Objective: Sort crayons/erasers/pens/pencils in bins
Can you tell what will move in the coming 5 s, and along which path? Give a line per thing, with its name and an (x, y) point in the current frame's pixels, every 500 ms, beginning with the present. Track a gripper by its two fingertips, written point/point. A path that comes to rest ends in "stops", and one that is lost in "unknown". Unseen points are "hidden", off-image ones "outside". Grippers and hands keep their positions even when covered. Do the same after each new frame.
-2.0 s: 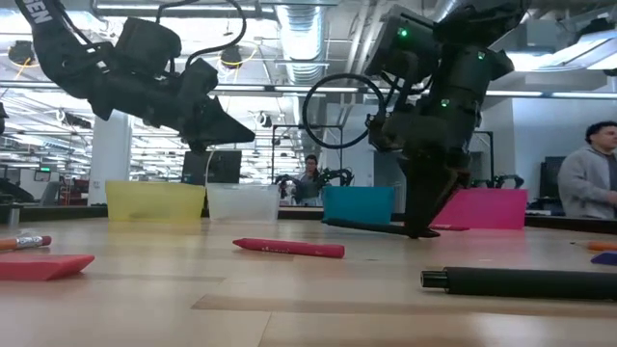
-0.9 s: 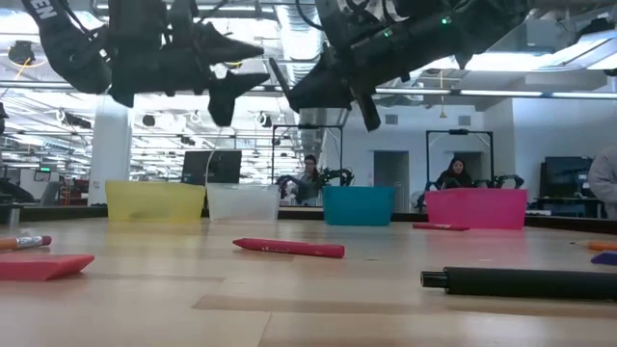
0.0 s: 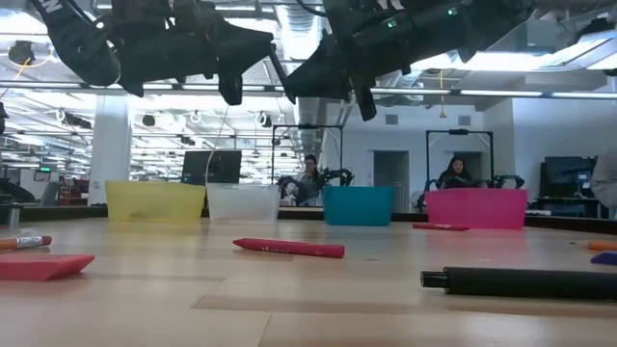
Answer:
slim black pen: (281, 73) (281, 82) (280, 91) (276, 102) (275, 111) (269, 122) (222, 117) (162, 127) (159, 152) (157, 179) hidden
robot's left gripper: (275, 46)/(274, 41) (275, 51)/(274, 47) (276, 62)/(275, 58) (275, 74)/(275, 71) (275, 82)/(275, 79) (281, 93)/(281, 90) (233, 95)/(233, 94) (181, 110)/(183, 109) (181, 138)/(182, 138) (181, 167)/(183, 166) (172, 190)/(174, 190)
robot's right gripper: (285, 84)/(287, 87) (283, 89)/(293, 103) (284, 98)/(298, 114) (286, 104)/(302, 122) (315, 65)/(326, 86) (325, 113)/(326, 115) (342, 125)/(342, 125) (351, 112)/(351, 112) stops

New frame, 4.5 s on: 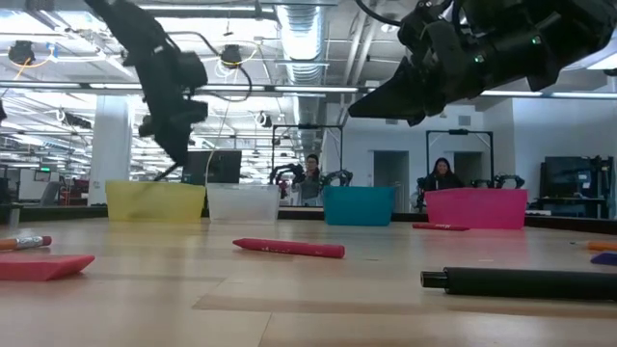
robot's left gripper: (181, 167)/(183, 166) (172, 190)/(174, 190) (170, 186)/(176, 187) (197, 130)/(199, 130) (235, 91)/(235, 91) (246, 79)/(246, 79) (240, 80)/(240, 80) (240, 83)/(240, 83) (238, 88)/(238, 88) stops
robot's right gripper: (351, 110)/(351, 110) (351, 109)/(351, 109) (351, 109)/(351, 109) (351, 110)/(351, 110) (351, 110)/(351, 110) (352, 111)/(352, 111) (367, 125)/(367, 125) (469, 150)/(469, 150) (556, 142)/(556, 144) outside outside

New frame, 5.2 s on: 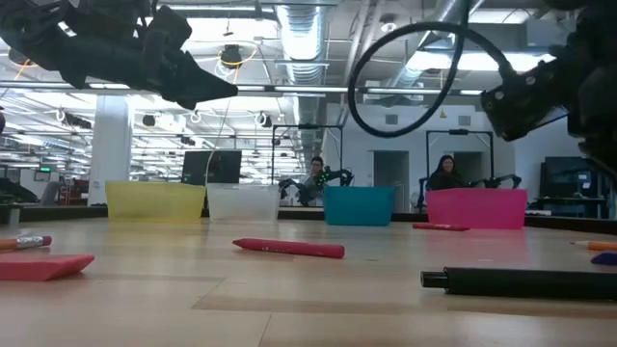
purple eraser: (609, 258) (609, 258) (609, 258) (559, 228) (436, 146) (361, 133) hidden hidden hidden hidden hidden
robot's right gripper: outside outside outside (557, 239)/(555, 238) (424, 143)/(424, 145) (336, 125)/(340, 127) (342, 177)/(346, 177) (342, 201)/(346, 201) (342, 200)/(347, 200) (341, 197)/(350, 197) (339, 159)/(340, 159)

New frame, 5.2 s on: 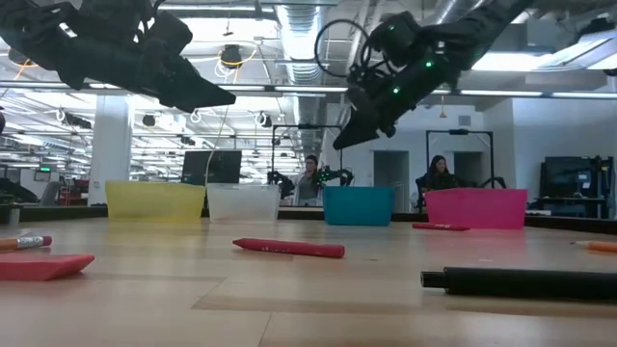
red crayon: (290, 248) (290, 248) (290, 248) (290, 248) (290, 248) (290, 248) (291, 248) (293, 247) (297, 245) (308, 244) (324, 241)
robot's left gripper: (235, 100)/(235, 100) (235, 102)/(235, 102) (234, 99)/(234, 99) (234, 101)/(234, 101) (233, 104)/(233, 104) (230, 111)/(230, 111) stops
robot's right gripper: (334, 144)/(334, 144) (328, 136)/(328, 136) (338, 140)/(338, 140) (340, 136)/(340, 136) (318, 168)/(319, 169) (312, 190)/(322, 193) (314, 227)/(329, 224) (323, 265)/(335, 256) (347, 273)/(351, 269) (353, 273)/(359, 270) (356, 251)/(362, 249)

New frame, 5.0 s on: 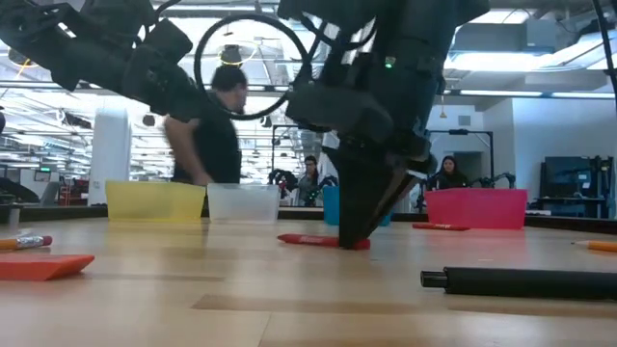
red crayon: (324, 241) (365, 236) (378, 235) (387, 234) (390, 233) (387, 227) (385, 192) (438, 145) hidden hidden hidden
robot's right gripper: (356, 251)/(362, 249) (375, 206)/(381, 204) (368, 219)/(384, 216) (384, 239)/(394, 236) (387, 245)/(391, 244) (383, 237)/(384, 236) (374, 193)/(376, 194) (440, 143)/(442, 143) (463, 175)/(464, 174) (470, 209)/(471, 208) (463, 210)/(470, 208)

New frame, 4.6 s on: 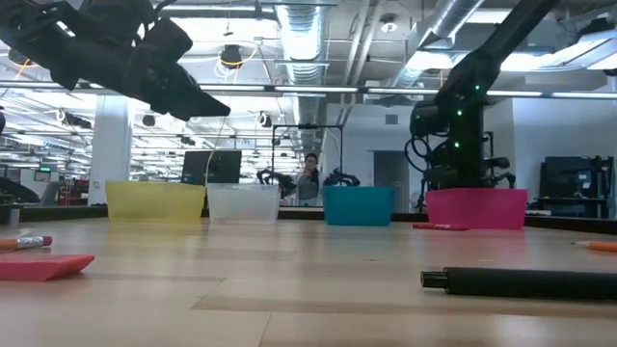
robot's left gripper: (229, 112)/(229, 112) (227, 117)/(227, 117) (221, 129)/(221, 129) (198, 156)/(198, 156) (115, 168)/(115, 168) (7, 164)/(5, 163) outside outside outside outside (90, 168)/(90, 167)
robot's right gripper: (467, 210)/(469, 209) (462, 210)/(471, 208) (421, 172)/(422, 172) (378, 128)/(378, 129) (365, 123)/(365, 123) (356, 118)/(356, 118) stops

